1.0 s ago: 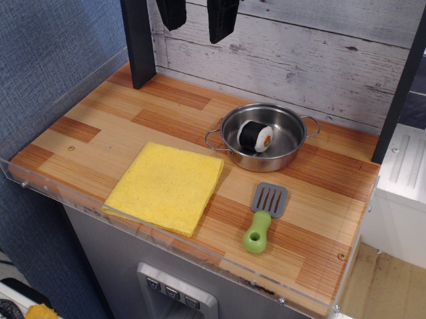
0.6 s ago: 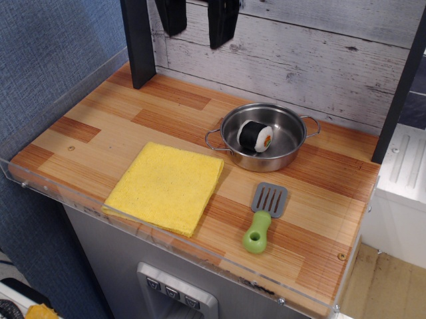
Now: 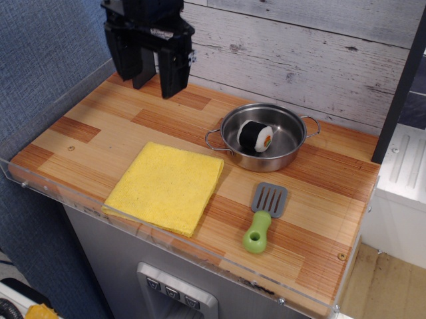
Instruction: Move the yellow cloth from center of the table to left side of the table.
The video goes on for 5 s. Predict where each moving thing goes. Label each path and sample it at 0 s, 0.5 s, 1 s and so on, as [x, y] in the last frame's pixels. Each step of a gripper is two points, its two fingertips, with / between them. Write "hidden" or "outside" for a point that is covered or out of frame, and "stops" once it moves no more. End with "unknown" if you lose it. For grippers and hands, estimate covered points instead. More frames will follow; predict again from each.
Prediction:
yellow cloth: [166, 187] [166, 187] [166, 187] [166, 187] [166, 187] [168, 186] [166, 185] [151, 185] [130, 176] [130, 174] [118, 152]
black robot gripper: [130, 78]/[172, 95] [100, 124]/[145, 145] [133, 152]/[178, 174] [141, 164]/[182, 191] [127, 179]/[165, 205] [154, 186]/[189, 211] [156, 186]/[189, 212] [138, 185]/[170, 210] [114, 174]/[146, 195] [118, 174]/[149, 196] [107, 151]/[136, 172]

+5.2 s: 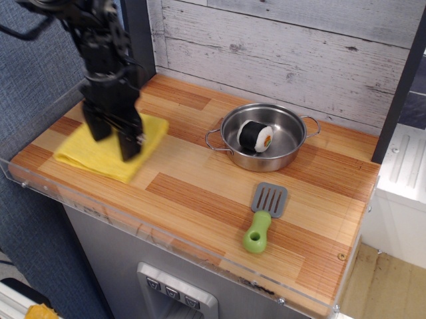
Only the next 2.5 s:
yellow cloth: [112, 142] [83, 135] stops
black robot gripper: [101, 139]/[129, 159] [69, 124]/[96, 143] [69, 99]/[99, 114] [77, 87]/[111, 99] [118, 71]/[154, 85] [150, 58]/[189, 74]

